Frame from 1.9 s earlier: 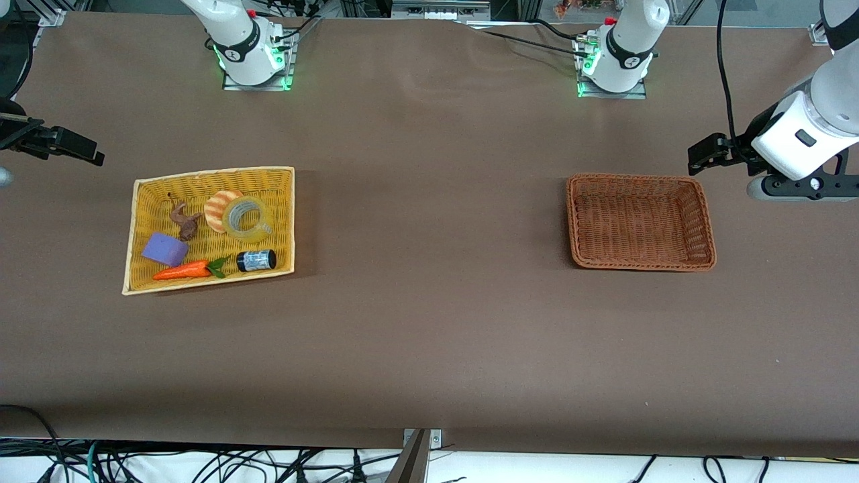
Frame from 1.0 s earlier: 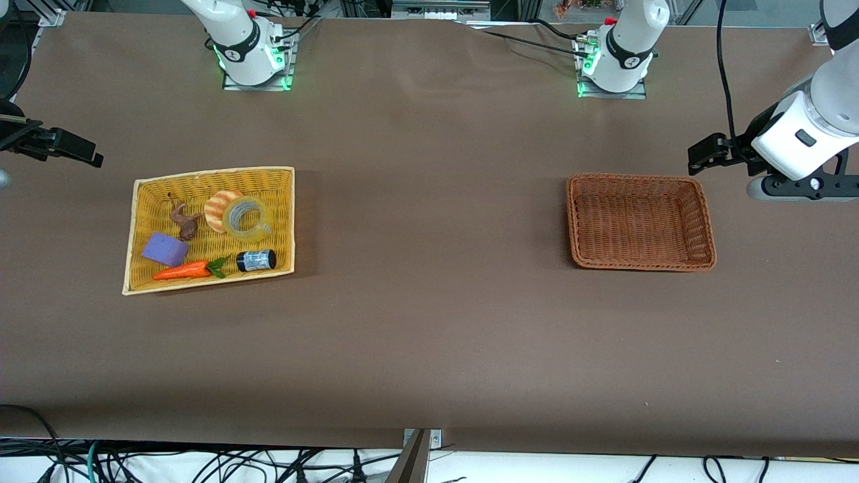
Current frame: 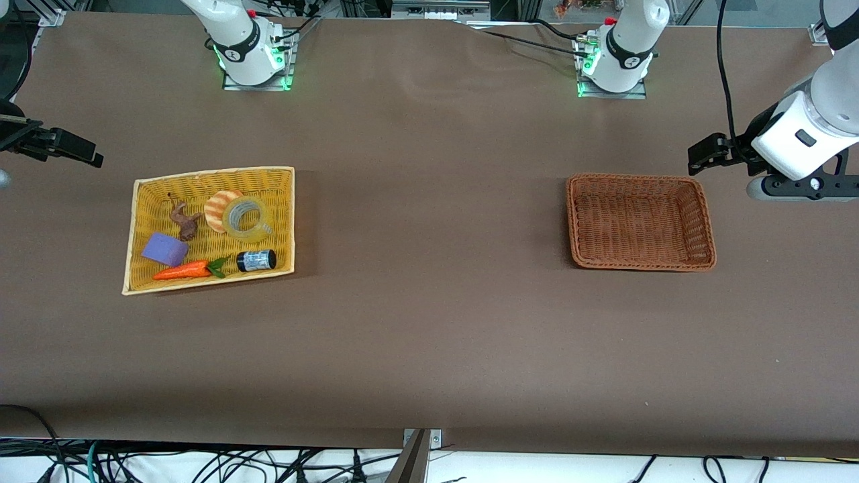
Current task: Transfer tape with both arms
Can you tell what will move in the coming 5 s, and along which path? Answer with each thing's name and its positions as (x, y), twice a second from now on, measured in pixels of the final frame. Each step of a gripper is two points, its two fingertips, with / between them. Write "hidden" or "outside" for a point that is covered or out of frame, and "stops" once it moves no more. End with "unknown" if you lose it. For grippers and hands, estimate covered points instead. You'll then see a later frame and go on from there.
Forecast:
yellowish tape roll: (247, 219) (247, 219) (247, 219) (247, 219) (247, 219) (247, 219) (247, 219) (241, 215) (234, 211) (227, 206) (284, 204)
robot's right gripper: (49, 156)/(99, 162) (49, 156)/(99, 162) (77, 173)/(124, 178) (143, 217)/(184, 220) (208, 224)/(243, 227) (238, 226)/(272, 229) (249, 226)/(282, 228) (247, 223)/(280, 224) (256, 225)/(269, 225) (237, 214)/(246, 213) (295, 191)/(306, 191)

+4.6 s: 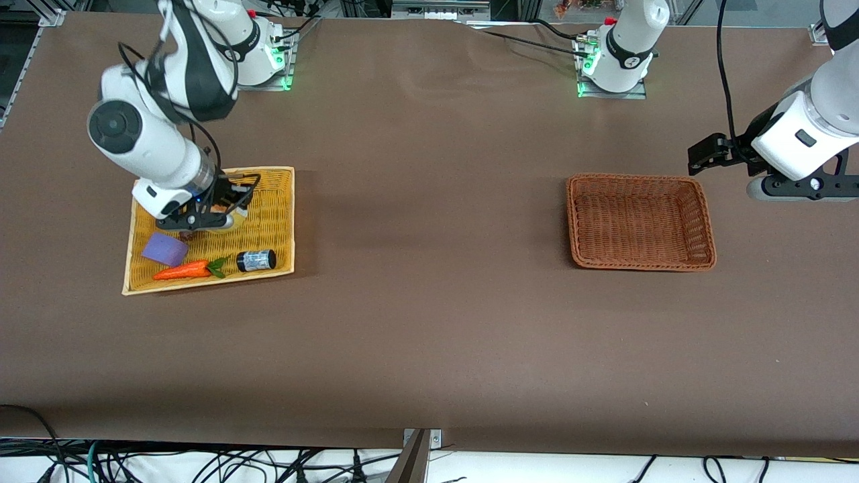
yellowish tape roll: (225, 205) (302, 204) (379, 203) (425, 206) stops
robot's left gripper: (692, 169)/(747, 170) (692, 169)/(747, 170) (692, 169)/(747, 170) (692, 169)/(747, 170) (692, 169)/(747, 170) (681, 166)/(733, 168) (667, 174)/(717, 176) (595, 186)/(639, 186) (495, 198)/(533, 193) (437, 197)/(470, 190) (427, 201)/(459, 194)
robot's right gripper: (235, 205)/(244, 205) (323, 191)/(334, 191) (416, 198)/(426, 198) (439, 205)/(447, 205) (437, 210)/(445, 210) (435, 212)/(446, 212) (404, 210)/(443, 211) (236, 219)/(286, 220) (91, 208)/(141, 209) (50, 203)/(100, 209) (39, 155)/(92, 161)

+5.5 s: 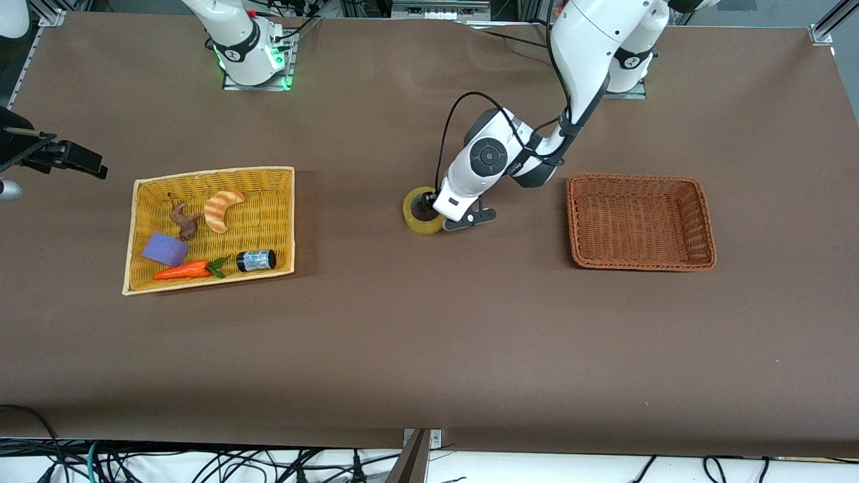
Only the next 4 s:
yellowish tape roll: (425, 211) (423, 208) (490, 207) (587, 200) (621, 204) (624, 213) stops
robot's left gripper: (429, 203)/(456, 197) (435, 204)/(443, 202) (498, 207)/(507, 206) (611, 200)/(619, 203) (644, 214)/(652, 216) (636, 218)/(657, 225) (656, 197)/(696, 213) (691, 147)/(740, 168) (694, 159)/(747, 175)

